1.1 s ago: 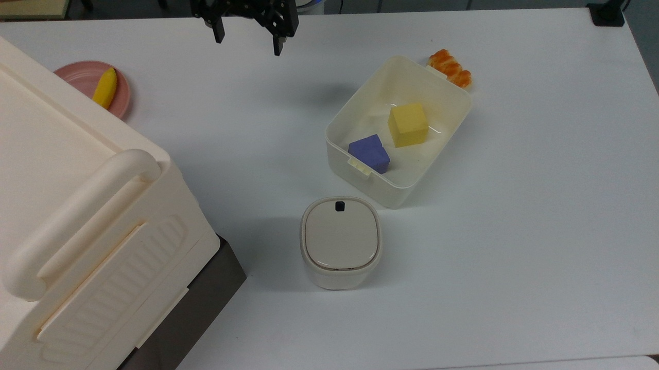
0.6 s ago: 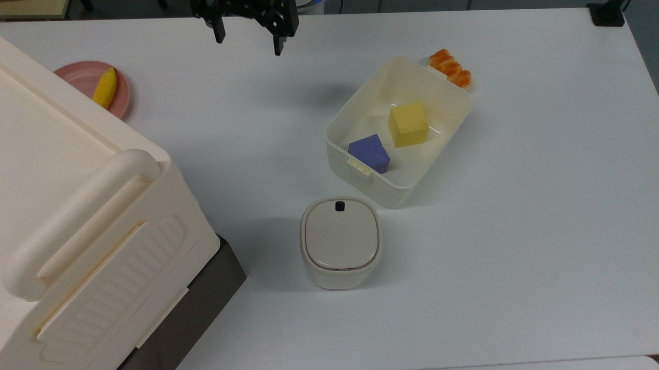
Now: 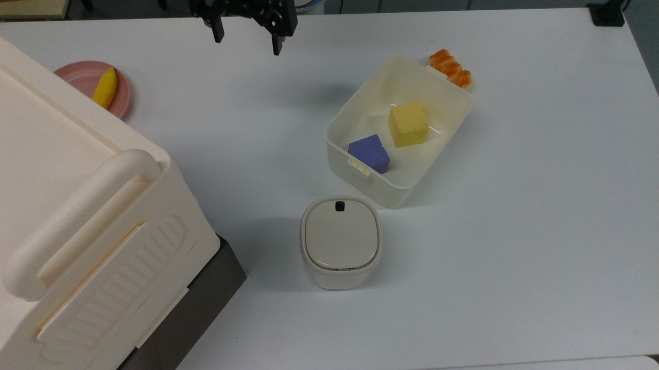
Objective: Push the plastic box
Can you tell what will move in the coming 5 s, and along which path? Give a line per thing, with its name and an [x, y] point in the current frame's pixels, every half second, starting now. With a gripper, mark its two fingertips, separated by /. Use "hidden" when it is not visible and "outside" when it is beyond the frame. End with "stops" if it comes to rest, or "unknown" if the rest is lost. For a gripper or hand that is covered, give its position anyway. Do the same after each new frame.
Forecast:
translucent plastic box: [398, 132] [398, 132] [398, 132] [398, 132] [398, 132] [398, 132] [413, 143] [428, 159] [437, 170] [443, 175] [445, 177]
yellow cube: [409, 124] [409, 124] [409, 124] [409, 124] [409, 124] [409, 124] [424, 137] [440, 153] [449, 163] [454, 168] [455, 170]
blue cube: [369, 156] [369, 156] [369, 156] [369, 156] [369, 156] [369, 156] [381, 166] [394, 180] [402, 190] [408, 196] [410, 198]
gripper: [223, 40]/[276, 51] [223, 37]/[278, 46] [254, 42]/[307, 33] [292, 57]/[335, 40] [312, 82]/[348, 62] [322, 101]/[356, 80] [343, 117]/[374, 95] [358, 136]/[389, 113] [365, 150]/[395, 127] [370, 152]/[401, 128] [362, 139]/[396, 116]

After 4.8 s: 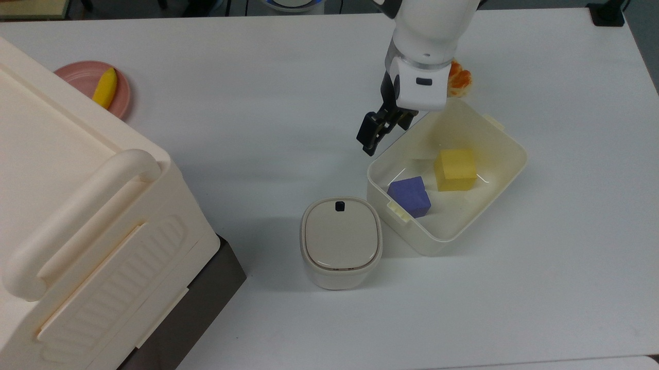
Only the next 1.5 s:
gripper: [371, 151]/[403, 127] [291, 63]/[339, 49] [246, 12]/[302, 22] [234, 12]/[289, 17]

